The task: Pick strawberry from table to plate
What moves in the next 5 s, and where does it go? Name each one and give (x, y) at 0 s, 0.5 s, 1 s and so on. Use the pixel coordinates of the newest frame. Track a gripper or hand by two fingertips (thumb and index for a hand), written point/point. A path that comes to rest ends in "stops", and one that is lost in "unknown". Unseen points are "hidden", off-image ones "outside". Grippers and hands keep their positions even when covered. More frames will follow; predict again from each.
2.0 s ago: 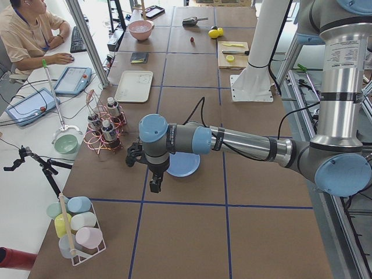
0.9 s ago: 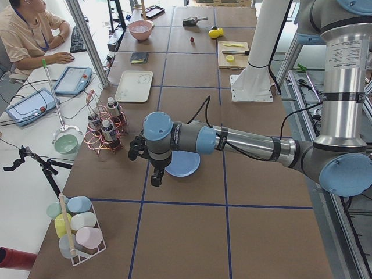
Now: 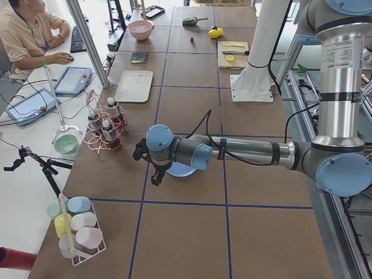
blue plate: (183, 163) (183, 163) (183, 160) (184, 154) (185, 149) (186, 129) (188, 101) (190, 82) stops
robot's left gripper: (159, 181)/(169, 164) (168, 178)/(174, 163) (175, 181)/(179, 166) (178, 181)/(181, 170) (179, 172)/(180, 169) (176, 137)/(176, 136) (181, 102)/(181, 101) (188, 93)/(188, 93) stops

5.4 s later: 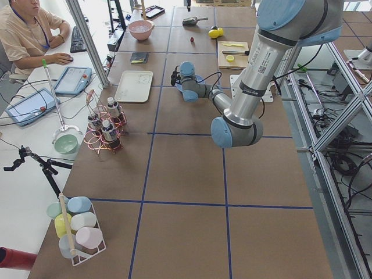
hand on the left: (67, 55)/(73, 59) (67, 55)/(73, 59) (67, 55)/(73, 59) (67, 55)/(73, 58) (64, 51)/(70, 54) (61, 47)/(66, 49) (60, 46)/(65, 48) stops
robot's left gripper: (189, 94)/(190, 88) (190, 87)/(191, 77) stops
robot's right gripper: (189, 13)/(188, 11) (188, 28)/(188, 24) (190, 39)/(190, 35) (192, 43)/(191, 38) (192, 43)/(192, 41) (191, 43)/(191, 41) (190, 59)/(191, 58) (192, 76)/(193, 75) (190, 84)/(192, 82) (189, 87)/(191, 85) (188, 87)/(190, 84)

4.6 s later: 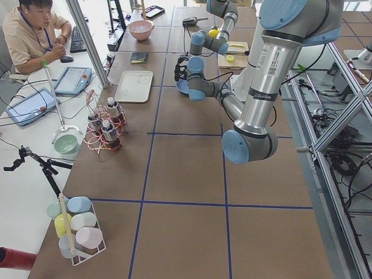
hand on the left: (60, 45)/(65, 47) (58, 44)/(63, 47) (57, 43)/(61, 46) (50, 41)/(54, 45) stops
hand on the right: (56, 40)/(54, 45) (51, 39)/(49, 43) (47, 37)/(45, 41) (43, 35)/(41, 39) (42, 34)/(41, 40) (43, 36)/(44, 41) (45, 36)/(48, 41) (46, 36)/(56, 37) stops
robot's left gripper: (191, 88)/(192, 76) (191, 89)/(192, 77) (190, 91)/(190, 79) (184, 101)/(184, 89) (175, 123)/(178, 110) (170, 143)/(178, 131) (173, 165)/(182, 152) (173, 186)/(181, 167) (165, 190)/(172, 170) (168, 195)/(173, 175) (166, 191)/(172, 172)
robot's right gripper: (189, 87)/(191, 85) (187, 87)/(191, 82) (187, 81)/(192, 75) (189, 61)/(192, 56) (189, 40)/(191, 35) (188, 20)/(188, 15) (189, 8)/(188, 5) stops

